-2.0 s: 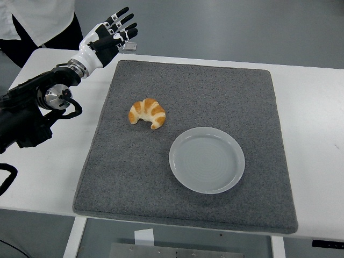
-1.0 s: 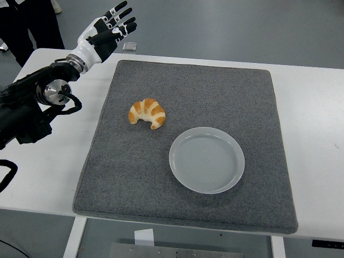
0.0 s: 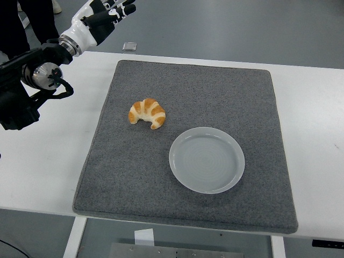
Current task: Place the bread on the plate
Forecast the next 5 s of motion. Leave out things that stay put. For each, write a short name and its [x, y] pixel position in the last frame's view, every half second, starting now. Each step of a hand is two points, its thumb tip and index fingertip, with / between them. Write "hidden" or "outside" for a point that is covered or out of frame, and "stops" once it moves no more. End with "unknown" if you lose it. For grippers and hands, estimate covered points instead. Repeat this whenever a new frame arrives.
golden striped croissant: [147, 112] [147, 112] [147, 112] [147, 112] [148, 112] [150, 112] [152, 112] [151, 106] [149, 104] [142, 95] [126, 61]
left robot hand: [135, 7]/[123, 0] [148, 19]/[152, 6] [147, 80]/[163, 38] [147, 107]/[163, 67] [147, 119]/[162, 81] [149, 123]/[163, 87] [153, 125]/[166, 96] [154, 117]/[164, 100] [153, 114]/[163, 98] [146, 105]/[156, 89] [130, 71]/[139, 57]

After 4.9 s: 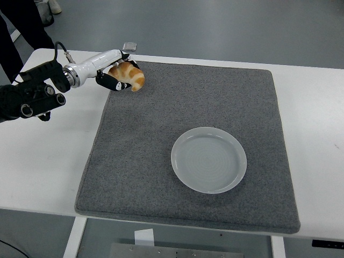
golden striped croissant: [126, 75] [124, 22] [167, 4] [221, 37] [216, 101] [212, 136] [207, 150] [204, 158] [202, 162] [202, 160] [204, 156]
left robot hand: [131, 85]/[140, 69] [127, 27]/[136, 20] [167, 9]/[179, 3] [221, 52]/[241, 33] [215, 112]/[238, 99] [211, 145]/[233, 134] [207, 158]/[227, 147] [204, 166]/[223, 155] [202, 170]/[221, 159] [201, 169]/[222, 155] [203, 167]/[228, 144]

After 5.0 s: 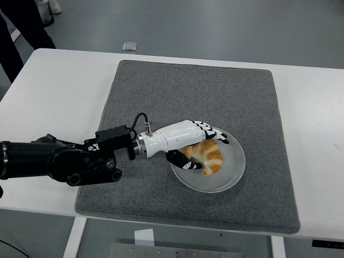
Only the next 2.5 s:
golden striped croissant: [204, 155] [206, 148] [197, 150] stops
left robot hand: [203, 167]/[228, 143] [205, 155]/[234, 117] [207, 101]/[222, 58] [175, 20]/[165, 10] [146, 1]/[131, 0] [138, 9]/[123, 0]

